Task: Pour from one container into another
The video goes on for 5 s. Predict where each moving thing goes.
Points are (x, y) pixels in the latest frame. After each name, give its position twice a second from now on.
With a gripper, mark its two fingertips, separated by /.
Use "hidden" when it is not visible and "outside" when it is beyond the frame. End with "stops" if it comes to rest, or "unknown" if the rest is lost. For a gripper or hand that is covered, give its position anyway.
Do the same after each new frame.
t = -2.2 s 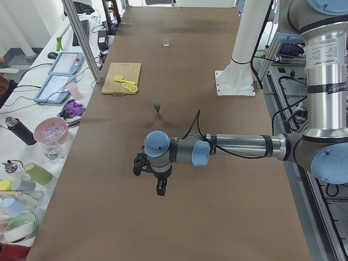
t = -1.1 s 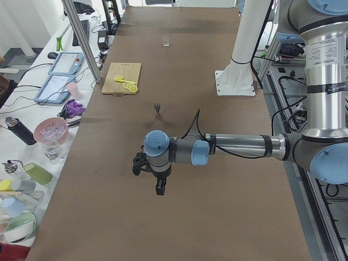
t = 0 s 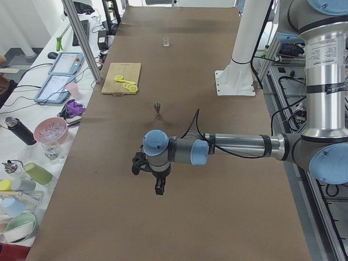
robot's left gripper: (162, 191)/(166, 172) (161, 189)/(165, 171) (161, 184)/(163, 166) (162, 166)/(162, 149) (163, 145)/(161, 129) (150, 126)/(152, 111) (155, 123)/(157, 108) (168, 107)/(169, 95) (169, 99)/(171, 89) (171, 105)/(172, 94) (170, 110)/(169, 99)
robot's right gripper: (176, 5)/(175, 0) (175, 6)/(174, 2) (174, 7)/(171, 4) (173, 11)/(169, 8) (172, 12)/(167, 10) (172, 14)/(165, 12) (172, 16)/(167, 13) (171, 18)/(167, 16) (171, 19)/(167, 18) (174, 21)/(169, 20) (176, 26)/(170, 24)

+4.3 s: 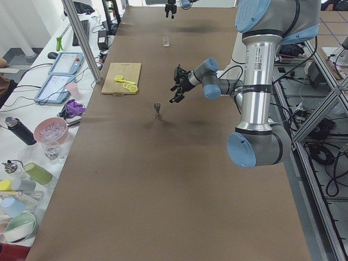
robot's left gripper: (170, 102)/(171, 91) (171, 109)/(171, 98) (168, 112)/(167, 101) (166, 115)/(165, 105) (164, 117)/(163, 107) (162, 118)/(160, 108) (158, 116)/(156, 107) (155, 117)/(154, 108) stops
robot's right gripper: (173, 20)/(168, 19) (176, 24)/(170, 22) (176, 29)/(169, 27) (172, 33)/(163, 30) (169, 32)/(161, 28) (171, 32)/(163, 28) (173, 33)/(165, 30) (173, 36)/(165, 34) (172, 39)/(164, 36) (171, 41)/(163, 38) (171, 42)/(163, 39)

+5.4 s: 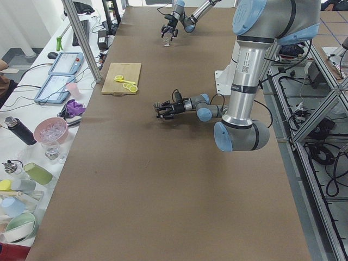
steel jigger: (158, 111) (158, 111) (158, 111) (158, 111) (157, 105) (156, 100) (155, 91) (157, 79) (160, 71) (164, 68) (168, 69)
robot's left gripper: (157, 117)/(156, 111) (156, 117)/(155, 112) (156, 116)/(155, 112) (155, 116)/(154, 112) (154, 111)/(153, 109) (151, 105)/(151, 103) (151, 96)/(152, 94) (154, 81)/(156, 79) (156, 71)/(158, 70) (163, 70)/(165, 70) (166, 72)/(168, 71)

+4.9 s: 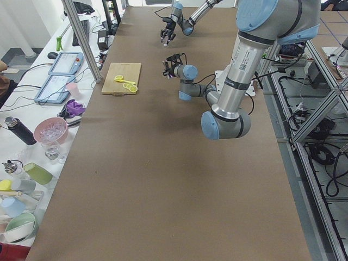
steel jigger: (167, 69) (171, 68) (175, 67) (179, 66) (179, 64) (180, 63) stops
robot's left gripper: (165, 71)/(167, 70) (169, 74)/(172, 73) (175, 74)/(177, 73) (177, 69)/(180, 68) (178, 66)/(180, 65) (178, 65)/(181, 64) (178, 64)/(181, 63) stops

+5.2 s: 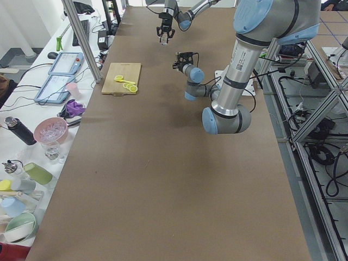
small clear glass: (164, 40) (164, 39) (165, 38) (166, 36) (168, 34) (170, 36) (172, 37) (175, 38) (176, 40) (177, 41) (177, 42)
robot's right gripper: (167, 45)/(161, 44) (166, 45)/(161, 44) (168, 44)/(162, 43) (168, 41)/(162, 40) (172, 41)/(166, 40) (176, 44)/(170, 43) (178, 45)/(171, 45) (178, 45)/(172, 45) (179, 46)/(172, 46) (180, 48)/(174, 47) (181, 49)/(175, 48)

